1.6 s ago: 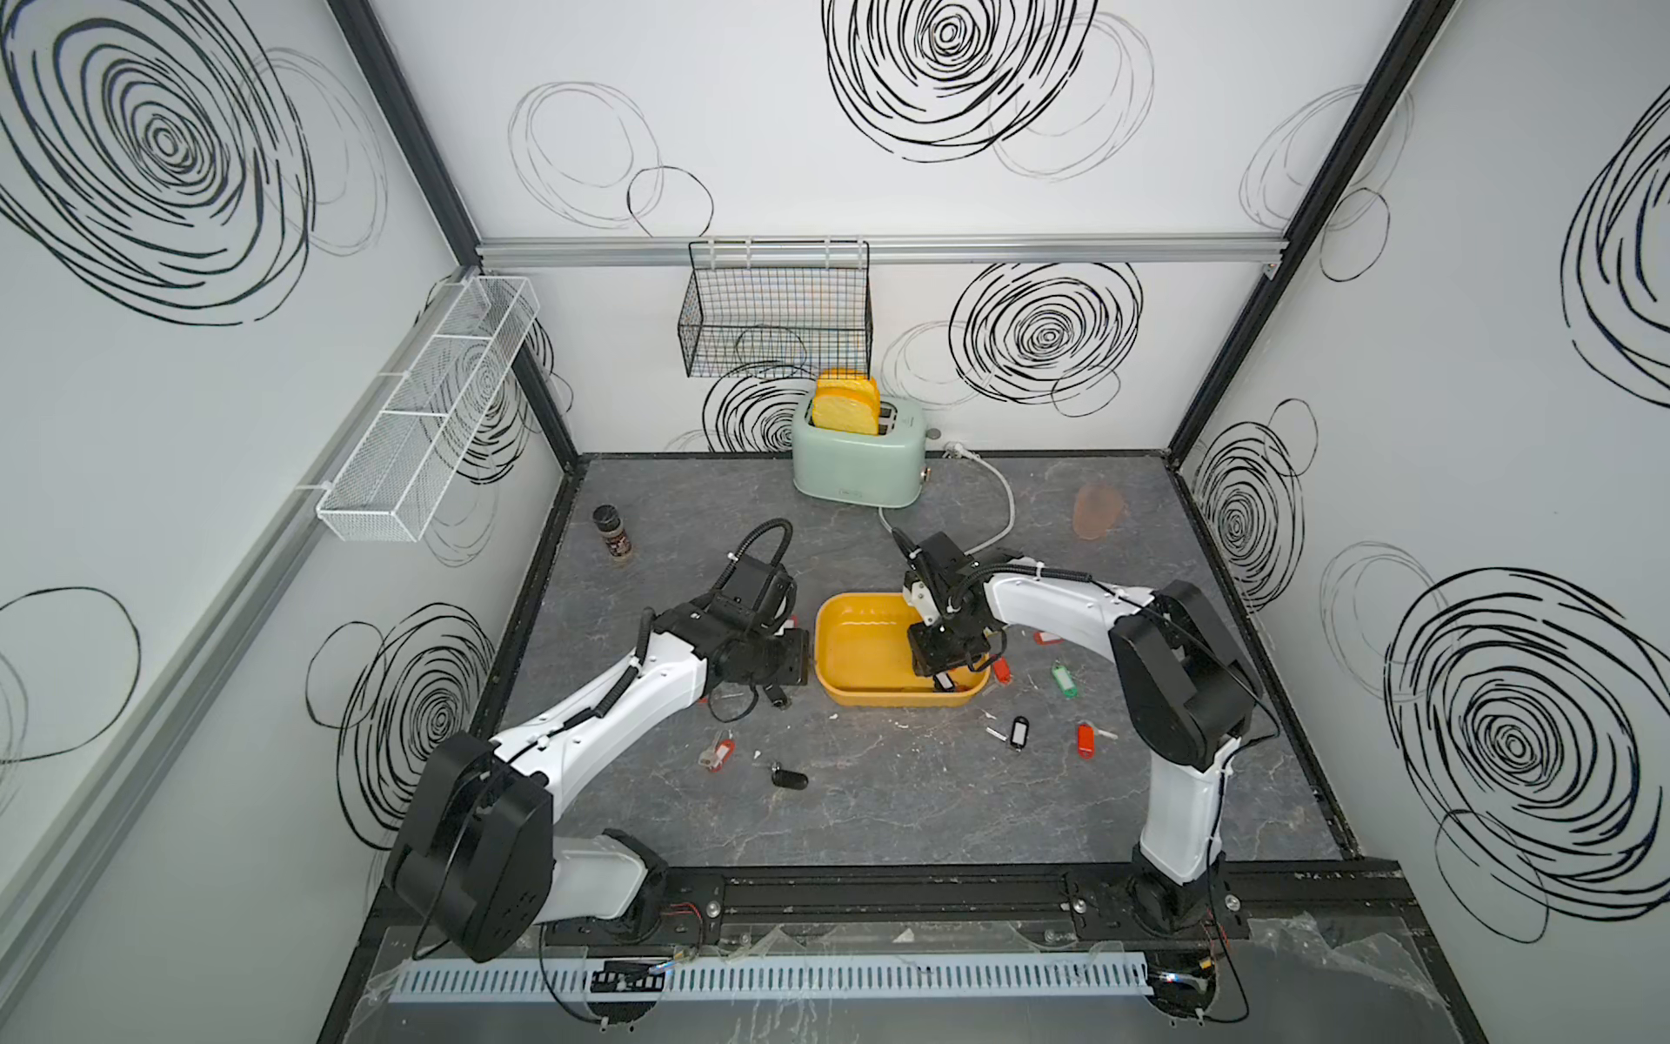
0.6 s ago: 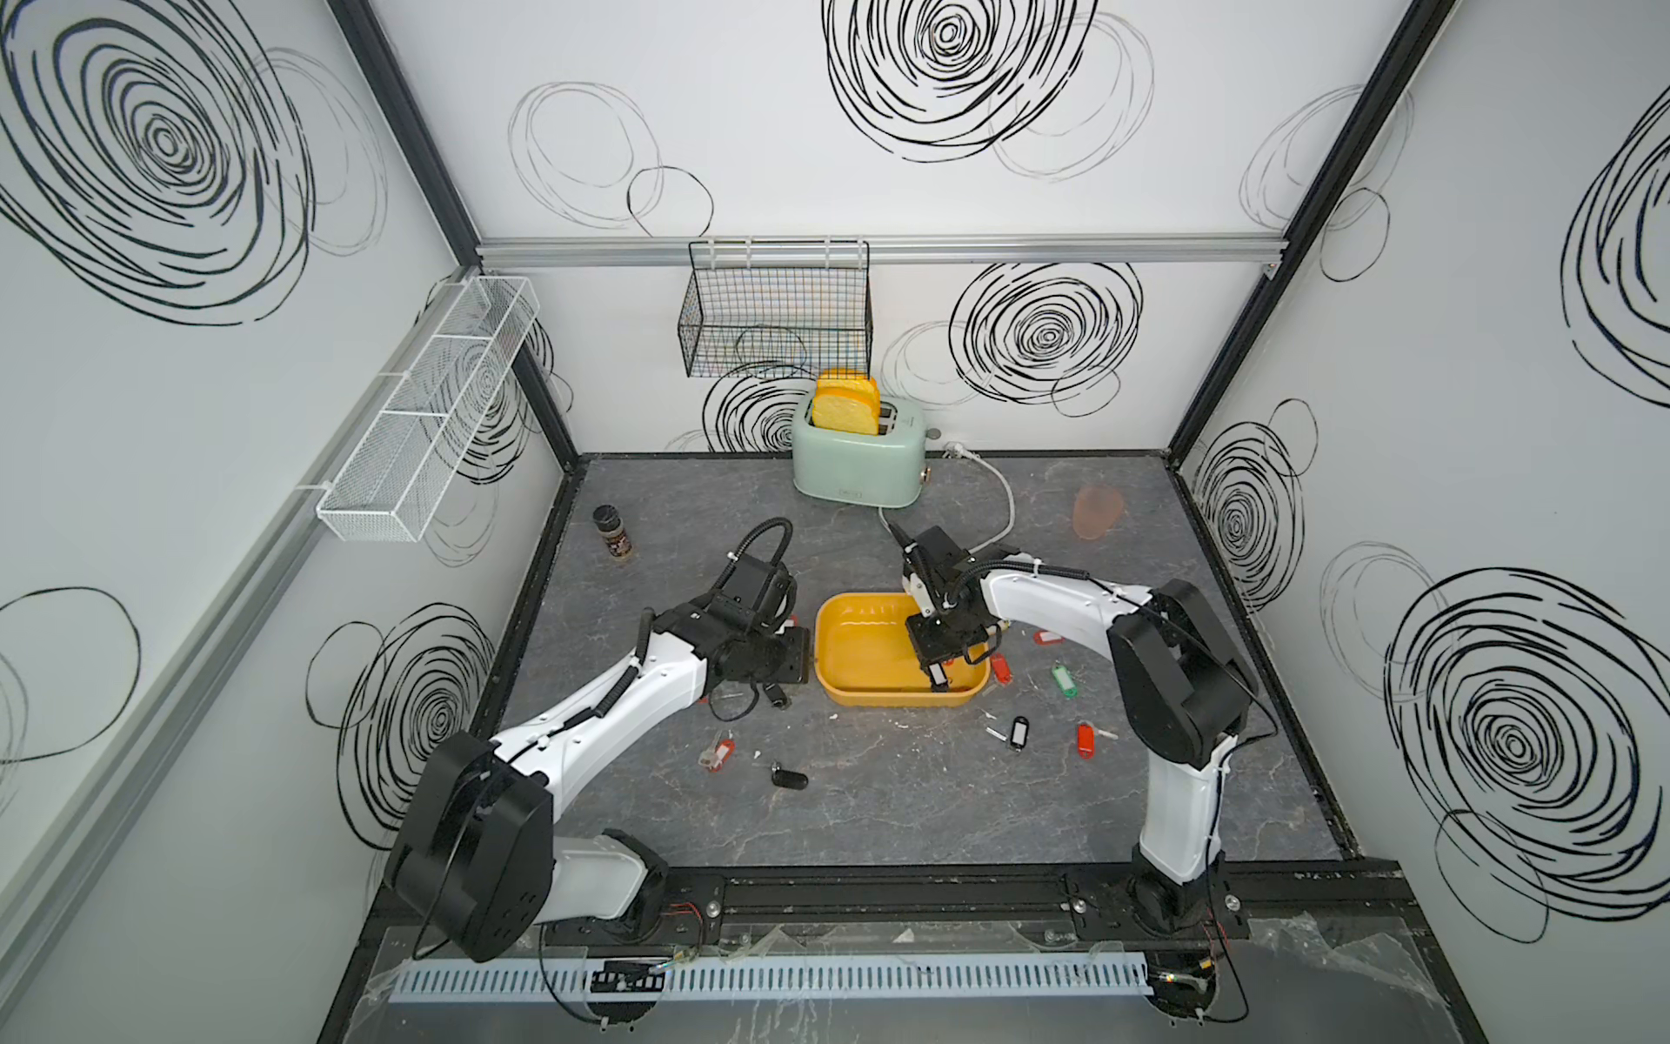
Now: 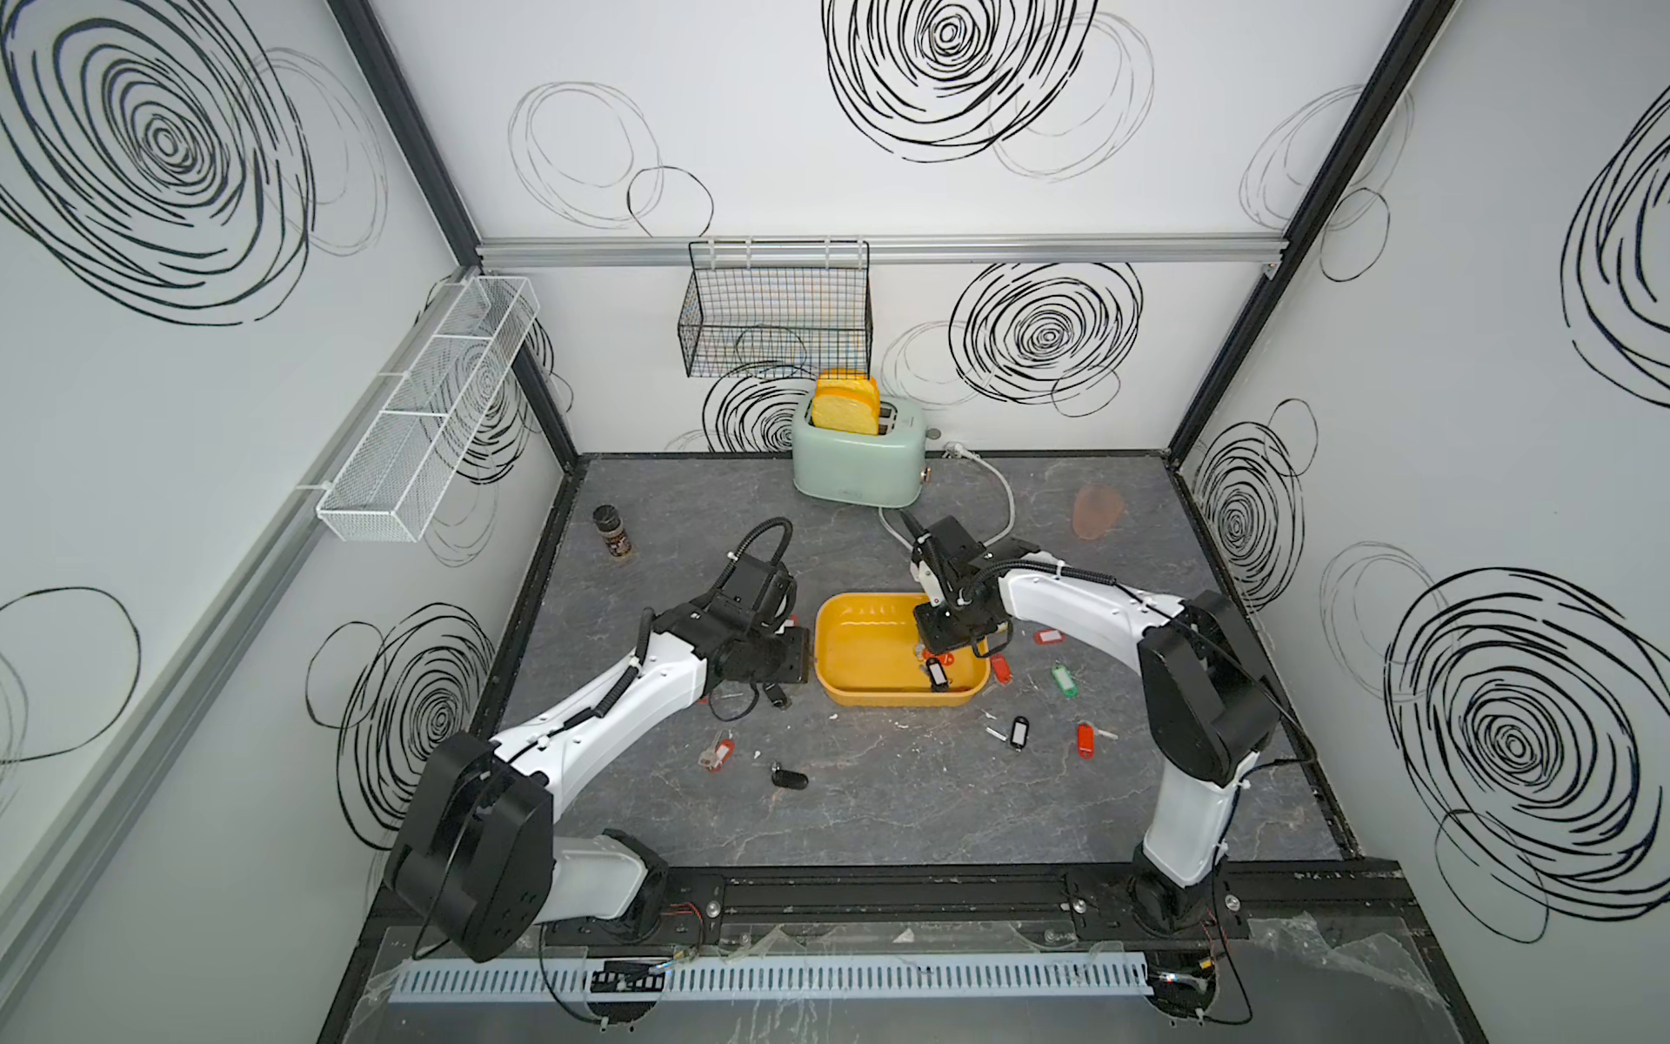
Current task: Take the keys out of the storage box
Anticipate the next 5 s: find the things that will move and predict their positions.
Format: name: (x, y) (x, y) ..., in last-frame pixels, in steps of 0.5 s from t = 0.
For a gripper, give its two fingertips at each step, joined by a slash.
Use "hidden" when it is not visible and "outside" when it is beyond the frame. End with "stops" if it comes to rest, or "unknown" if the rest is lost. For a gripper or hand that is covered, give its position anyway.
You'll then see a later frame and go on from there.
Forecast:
key with red tag: (945, 658) hidden hidden hidden (890, 639) (890, 639) (870, 649) (845, 660) stops
right gripper: (929, 650)/(945, 647) (922, 661)/(940, 659) (917, 666)/(934, 665) (912, 661)/(928, 663) (911, 658)/(926, 663) (902, 643)/(915, 650) (899, 643)/(913, 650) (898, 647)/(913, 652) (895, 629)/(911, 634) (860, 636)/(875, 645) (845, 647)/(859, 652)

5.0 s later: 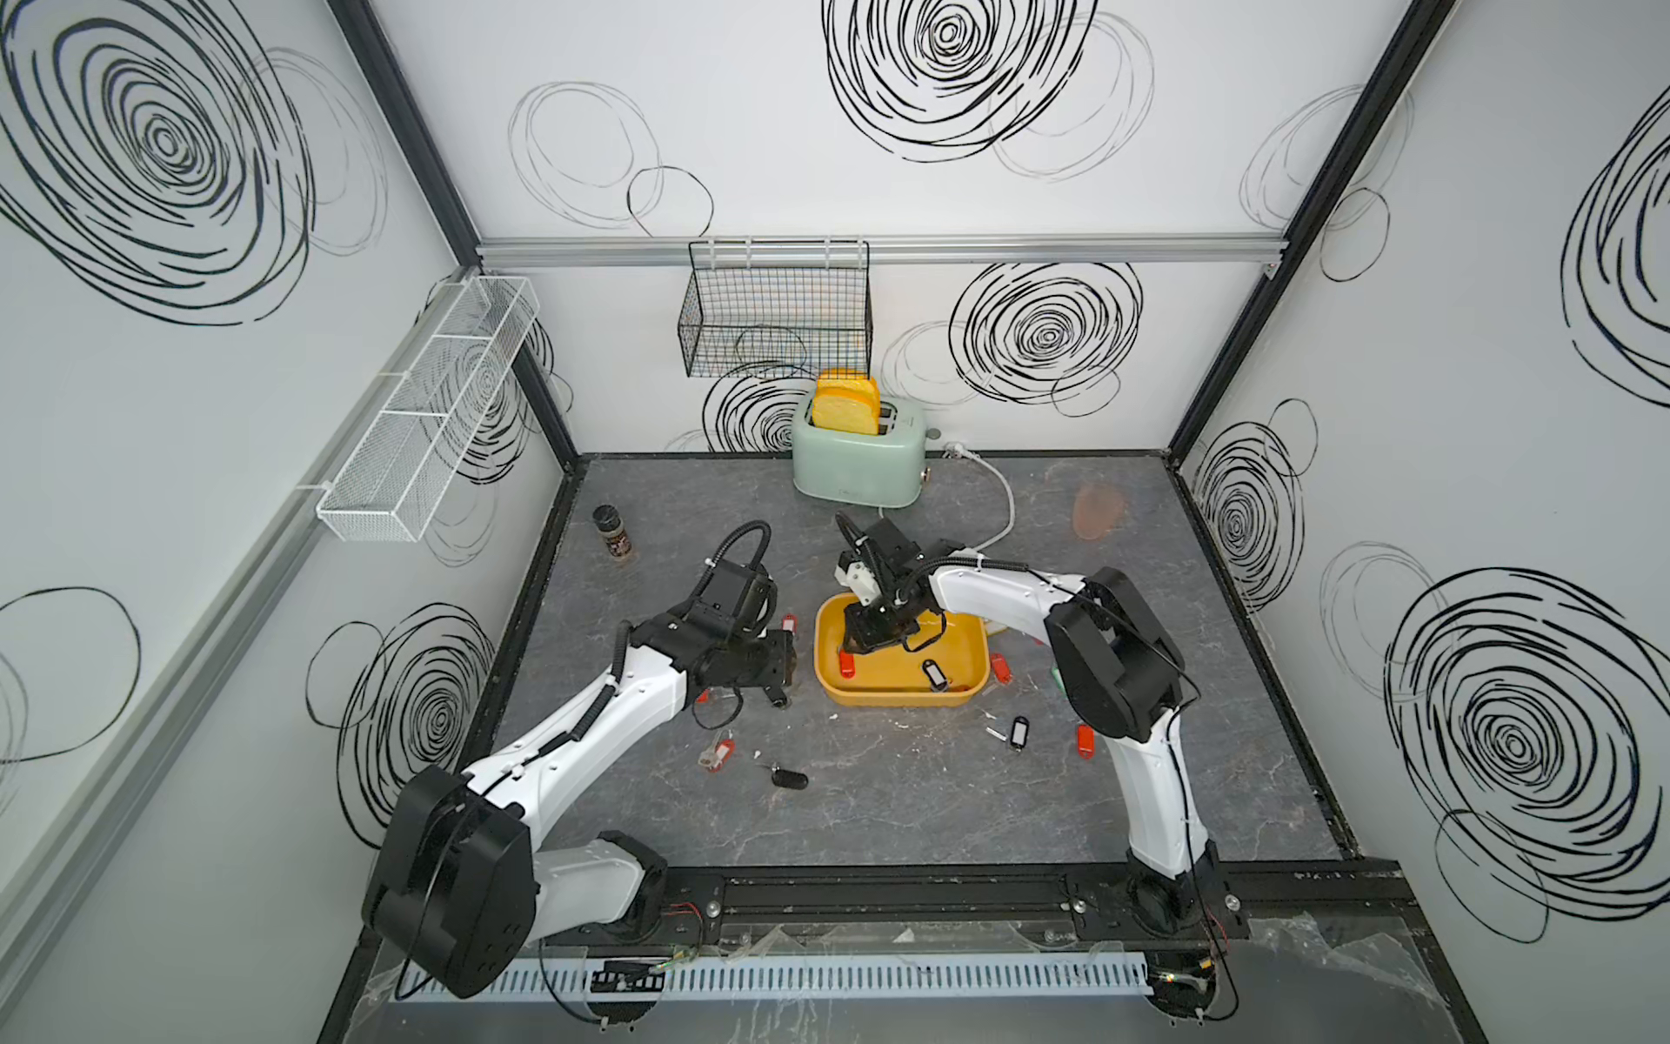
key with red tag: (845, 660) hidden hidden hidden (1026, 596) (1110, 623) (1120, 635) (1117, 632) hidden hidden hidden
left gripper: (791, 679)/(791, 650) (789, 681)/(790, 652) (787, 683)/(789, 654) (803, 680)/(807, 651) (833, 671)/(838, 643) (836, 667)/(842, 638) (833, 665)/(841, 637) (834, 635)/(842, 609) (832, 596)/(841, 571) (831, 605)/(842, 583) (829, 621)/(841, 599)
right gripper: (845, 647)/(859, 652) (854, 637)/(866, 642) (863, 627)/(873, 632) (915, 604)/(922, 612) (1032, 588)/(1037, 597) (1107, 608)/(1114, 616) (1105, 613)/(1117, 627) (1065, 616)/(1077, 634) (1009, 641)/(1019, 658) (988, 665)/(997, 679) (970, 665)/(979, 679)

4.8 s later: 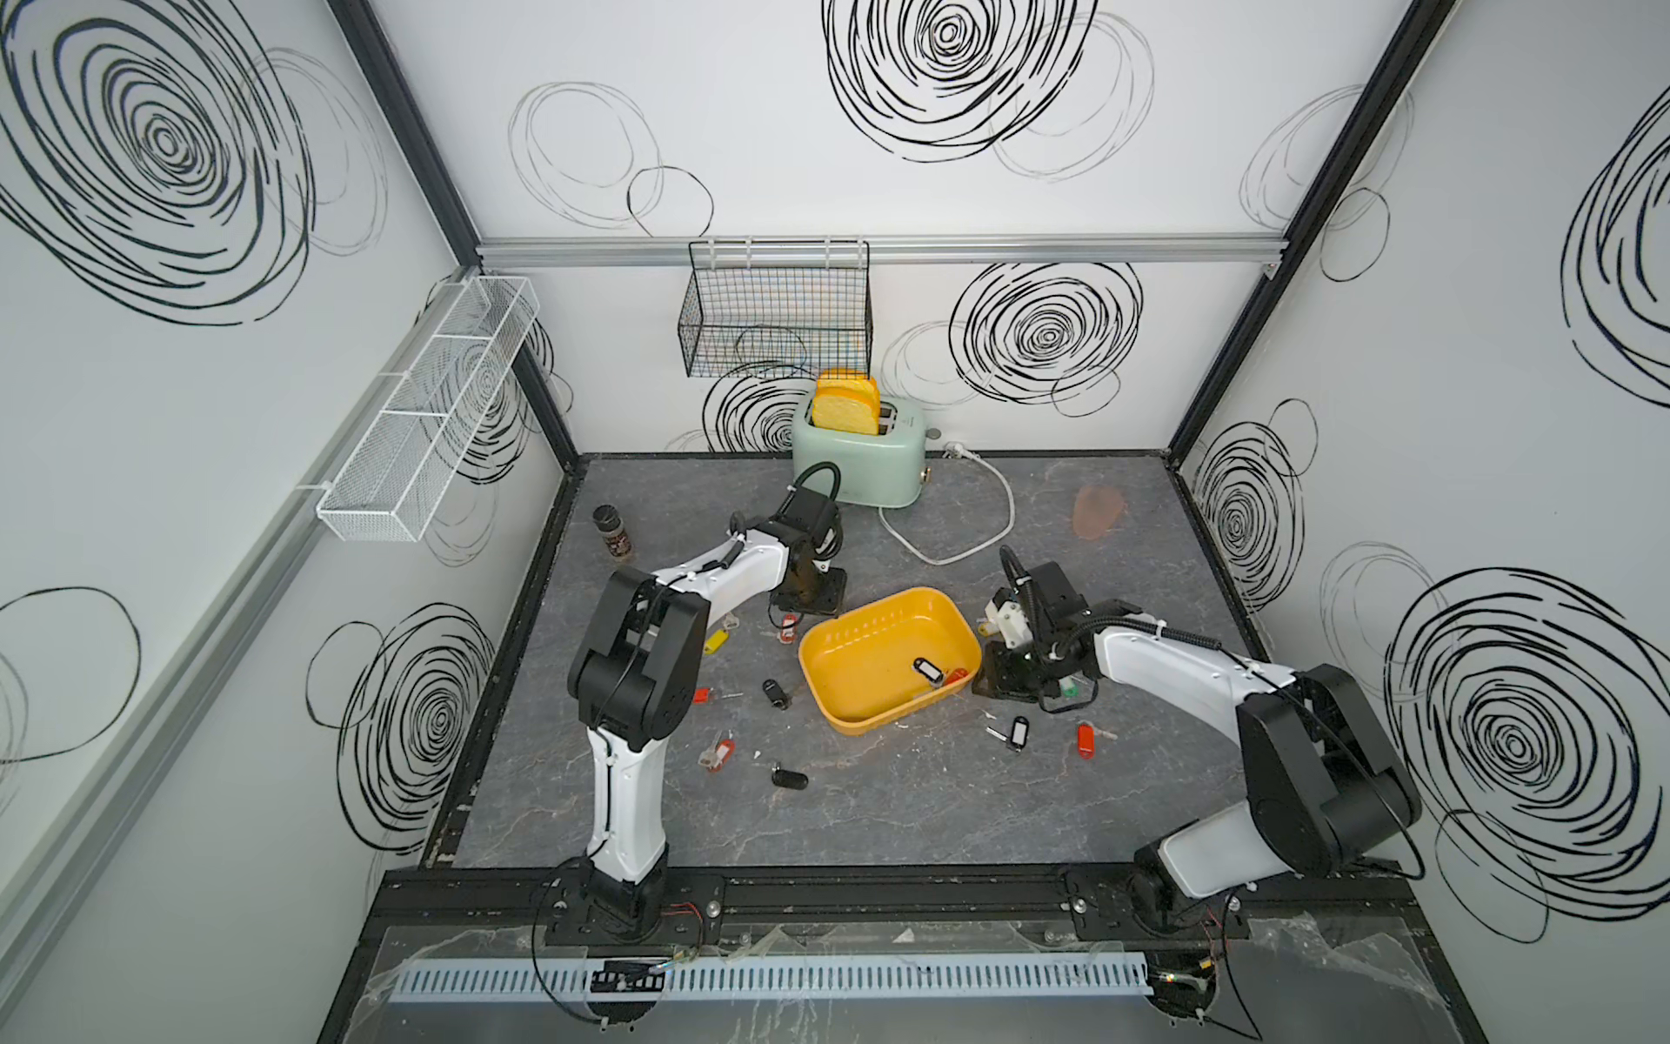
yellow storage box: (890, 658) (891, 672) (892, 686) stops
left gripper: (830, 611)/(843, 590) (827, 636)/(838, 613) (823, 661)/(834, 636) (845, 672)/(857, 647) (885, 673)/(897, 652) (911, 675)/(924, 657) (922, 674)/(933, 660) (925, 675)/(934, 663) (926, 676)/(934, 666) (926, 637)/(934, 626) (838, 603)/(843, 590)
right gripper: (976, 679)/(984, 692) (962, 645)/(971, 659) (948, 611)/(958, 626) (961, 606)/(972, 624) (993, 619)/(1006, 641) (1010, 625)/(1023, 649) (1017, 626)/(1030, 650) (1019, 626)/(1032, 650) (1020, 626)/(1033, 650) (1012, 624)/(1026, 647) (1002, 626)/(1015, 650)

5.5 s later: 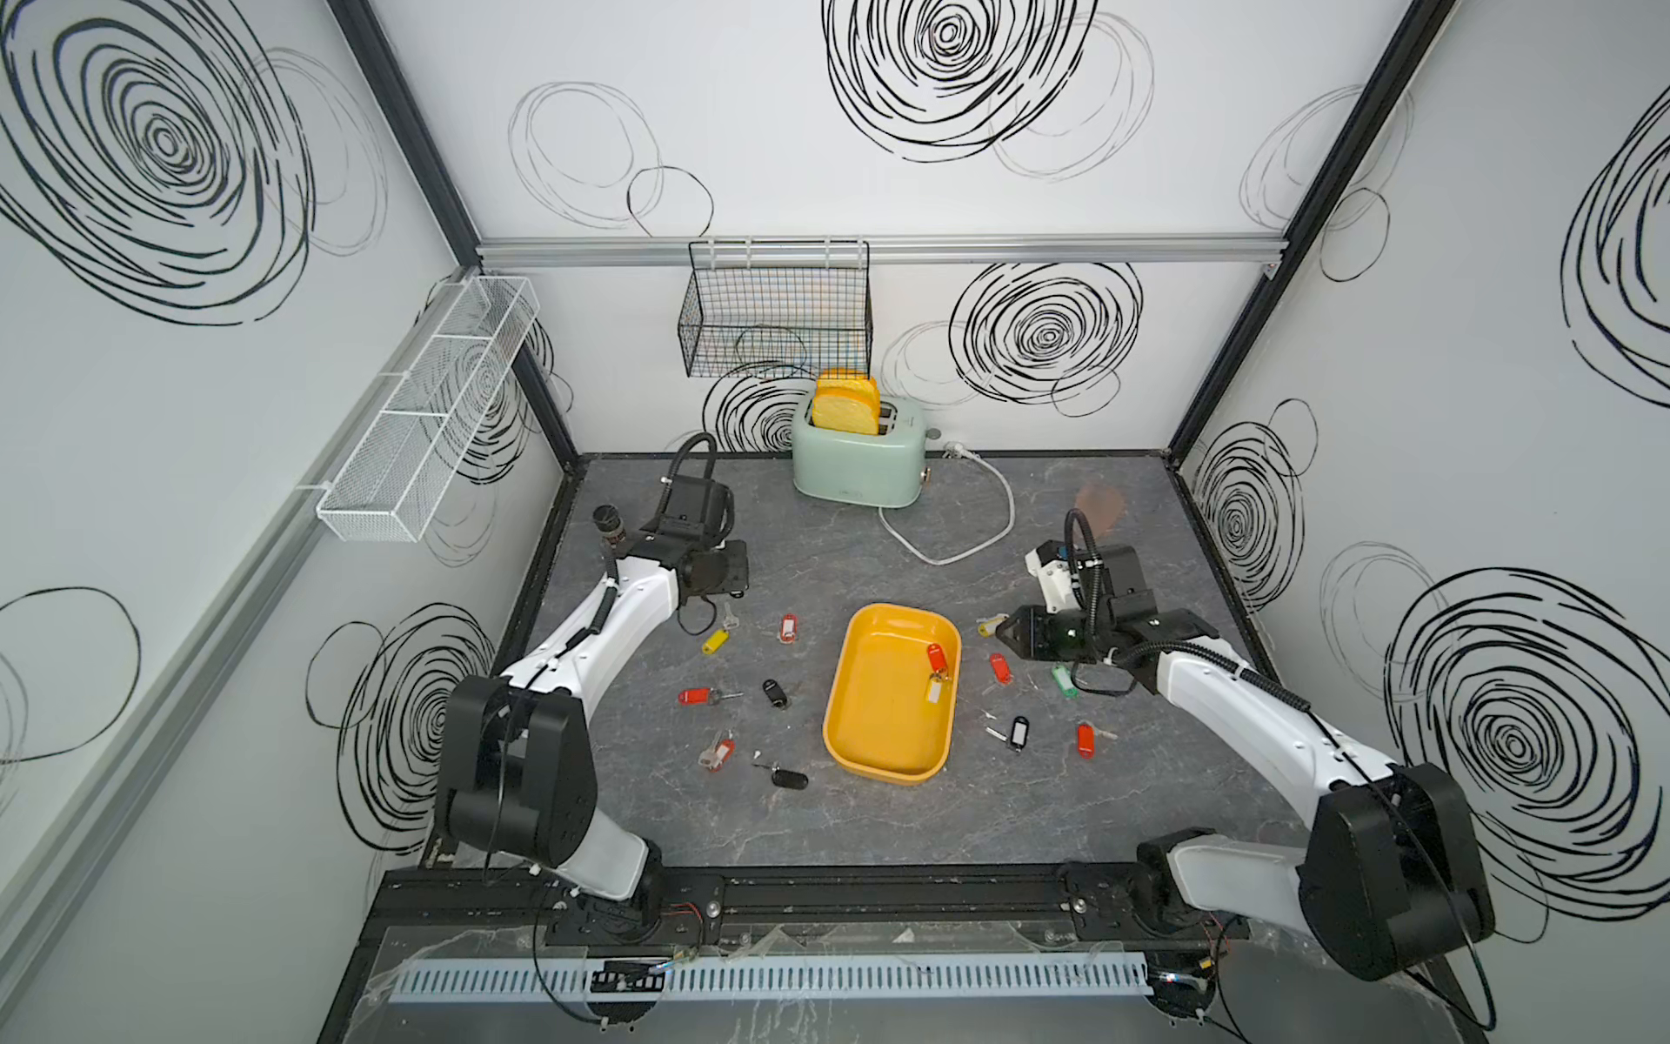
left gripper: (736, 587)/(738, 574) (676, 619)/(684, 611) (668, 637)/(684, 629) (683, 626)/(701, 614) (763, 629)/(775, 608) (839, 650)/(851, 624) (894, 682)/(912, 657) (919, 694)/(940, 671) (926, 696)/(945, 674) stops

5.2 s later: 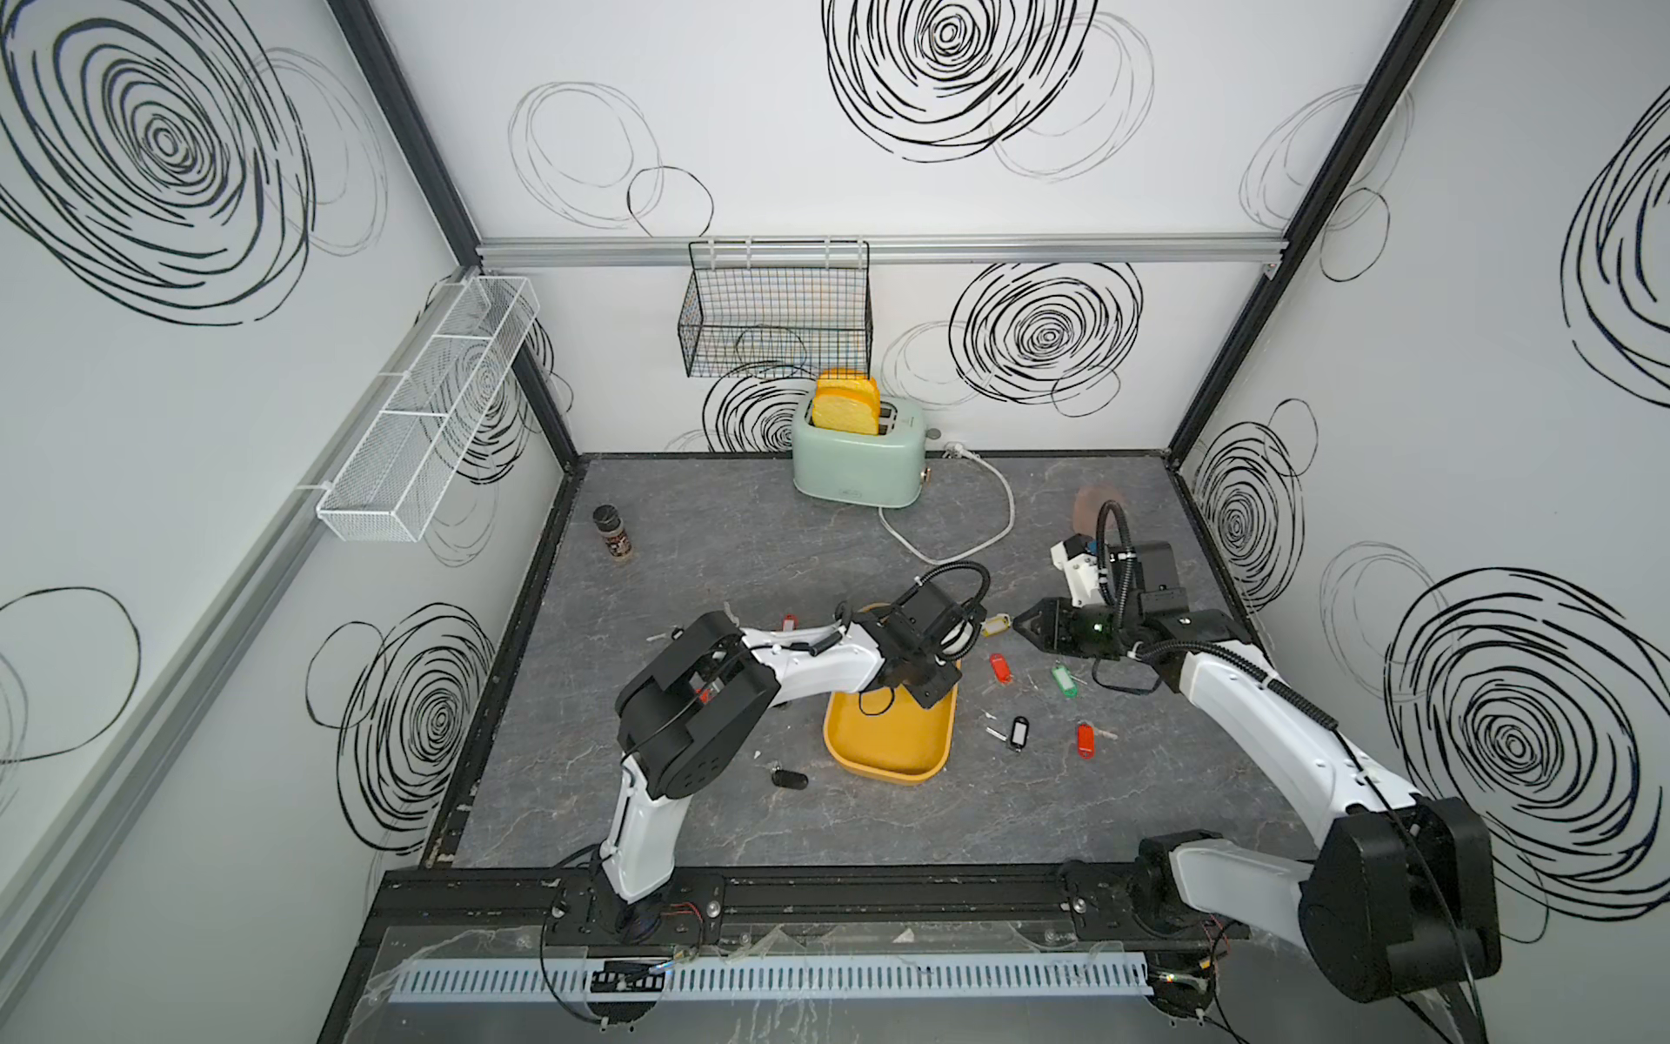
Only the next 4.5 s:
left gripper: (937, 697)/(947, 686) (921, 655)/(932, 645) (785, 632)/(793, 621) (634, 652)/(644, 647) (638, 664)/(651, 656) (641, 675)/(658, 664) (653, 666)/(667, 648) (698, 576)/(690, 537) (706, 573)/(708, 544) (705, 591)/(725, 582)
right gripper: (1012, 619)/(1026, 639) (1010, 621)/(1023, 642) (999, 624)/(1012, 645) (997, 621)/(1010, 642) (1000, 622)/(1013, 643) (1002, 623)/(1015, 644) (1016, 612)/(1029, 625) (1072, 552)/(1085, 526) (1077, 578)/(1088, 547) (1069, 625)/(1077, 598)

